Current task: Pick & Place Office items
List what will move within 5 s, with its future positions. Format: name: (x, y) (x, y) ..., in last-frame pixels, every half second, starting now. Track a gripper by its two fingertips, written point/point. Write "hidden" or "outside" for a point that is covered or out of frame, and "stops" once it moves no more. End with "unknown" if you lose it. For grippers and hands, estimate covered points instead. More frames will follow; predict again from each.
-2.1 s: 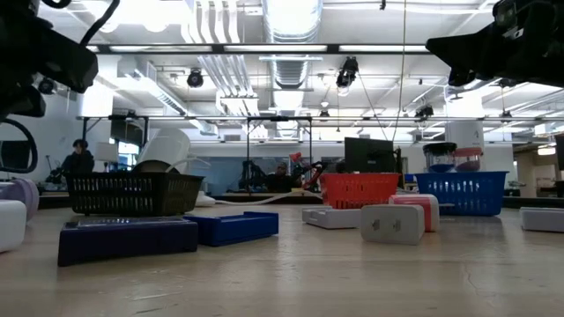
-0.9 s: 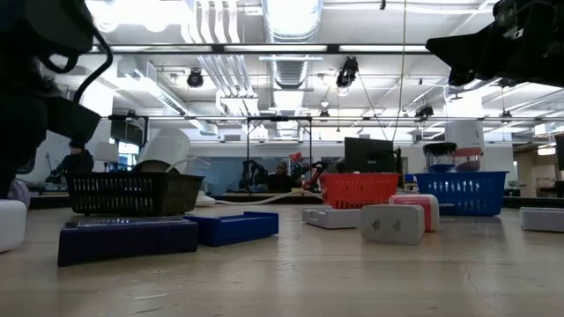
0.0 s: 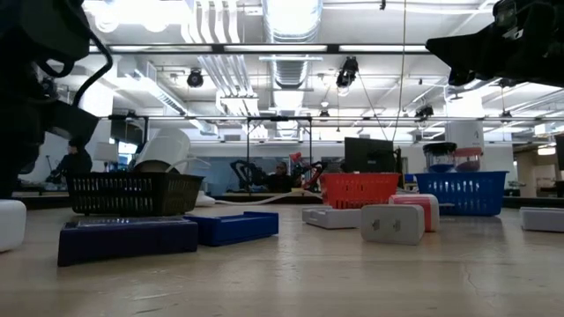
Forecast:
purple hourglass timer: hidden (60, 117) (174, 4) hidden hidden hidden hidden hidden hidden hidden hidden
robot's left gripper: (1, 224)/outside (118, 134)/(111, 127) outside outside outside outside outside outside outside stops
robot's right gripper: (425, 45)/(425, 45) (425, 45)/(425, 45) (428, 25)/(427, 25) (388, 11)/(379, 26) outside/(313, 11) outside outside outside outside outside outside

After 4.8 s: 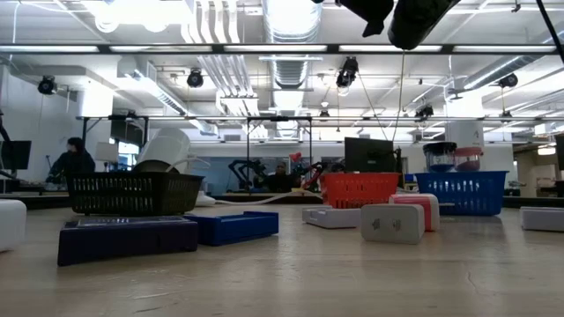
robot's left gripper: outside outside outside outside outside (155, 39)/(147, 32) (145, 49)/(141, 45) (150, 68)/(147, 66) (151, 68)/(149, 68) (151, 69)/(149, 67) (151, 73)/(149, 71)
robot's right gripper: outside outside outside outside outside outside outside outside outside (431, 1)/(426, 12) (487, 5)/(480, 21)

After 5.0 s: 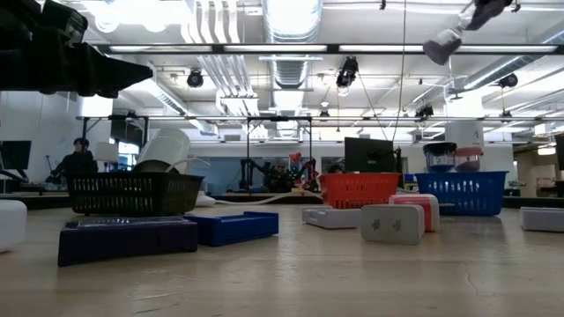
purple hourglass timer: (458, 31) (464, 62) (470, 93) (473, 118) (472, 134) (471, 151) (470, 160) (473, 170) (476, 173) stops
blue plastic basket: (461, 193) (460, 193) (459, 193) (456, 193) (451, 193) (446, 193) (449, 193) (459, 193) (453, 193) stops
robot's left gripper: (151, 73)/(149, 71) (152, 79)/(149, 78) (152, 83)/(149, 82) stops
robot's right gripper: (487, 5)/(480, 21) (480, 39)/(469, 55) (486, 73)/(471, 85) (495, 94)/(474, 101) (493, 107)/(472, 113) (489, 123)/(469, 128) (488, 134)/(468, 140) (493, 143)/(471, 149) (491, 143)/(465, 149) (485, 106)/(463, 115) (449, 85)/(448, 87)

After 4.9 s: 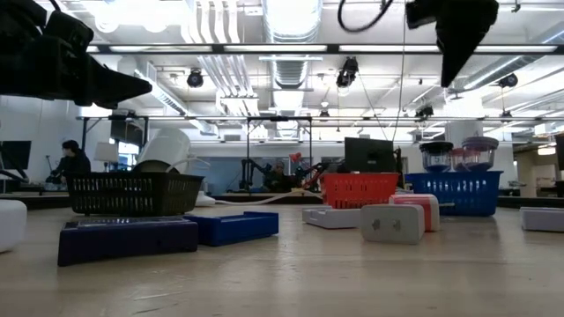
purple hourglass timer: (477, 173) (477, 173) (475, 175) (472, 176) (470, 179) (468, 182) stops
robot's right gripper: (448, 85)/(447, 87) (485, 117)/(485, 117) (485, 129)/(485, 129) (482, 139)/(482, 139) (475, 143)/(475, 143) (459, 107)/(459, 107) (460, 93)/(460, 93) outside (453, 14)/(453, 14) (459, 42)/(459, 42) (452, 53)/(452, 53)

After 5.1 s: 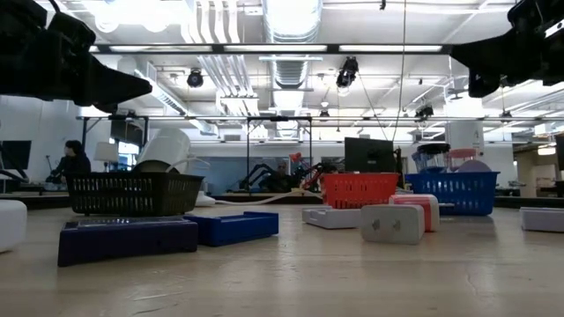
small flat gray box: (332, 217) (332, 217) (332, 217) (332, 217) (332, 217) (316, 164) (295, 98) (249, 36) (196, 48) (227, 32) (275, 14)
robot's left gripper: (152, 88)/(149, 86) (175, 89)/(174, 87) (243, 88)/(227, 84) (339, 151)/(306, 153) (353, 217)/(308, 230) (336, 221)/(313, 226) (313, 100)/(297, 101) (257, 17)/(249, 12) (208, 41)/(200, 35) (204, 48)/(198, 40) (281, 15)/(281, 6)
robot's right gripper: (451, 53)/(451, 53) (450, 55)/(450, 55) (450, 66)/(450, 66) (454, 30)/(454, 30) (453, 37)/(453, 37) (452, 39)/(452, 39) (451, 40)/(451, 40) (451, 31)/(451, 31) stops

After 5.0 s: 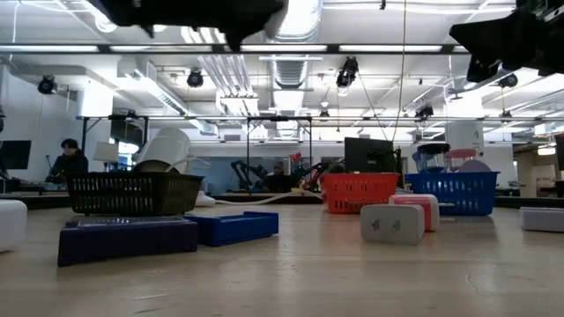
small flat gray box: (275, 14) (339, 94) (365, 156) (368, 166) hidden hidden hidden hidden hidden hidden hidden
robot's left gripper: (281, 15)/(281, 6) (350, 91)/(354, 86) (371, 163)/(377, 160) (367, 170)/(376, 165) (349, 106)/(352, 97) (234, 32)/(231, 24) (171, 51)/(171, 51) (167, 79)/(167, 79) (167, 88)/(167, 88) (167, 84)/(167, 83) (167, 81)/(167, 81)
robot's right gripper: (451, 32)/(451, 32) (451, 32)/(451, 32) (450, 34)/(450, 34) (450, 33)/(450, 34) (450, 33)/(450, 33) (450, 34)/(450, 34) (450, 36)/(450, 36) (450, 37)/(450, 37) (449, 42)/(449, 42) (442, 56)/(442, 56) (414, 51)/(411, 54)

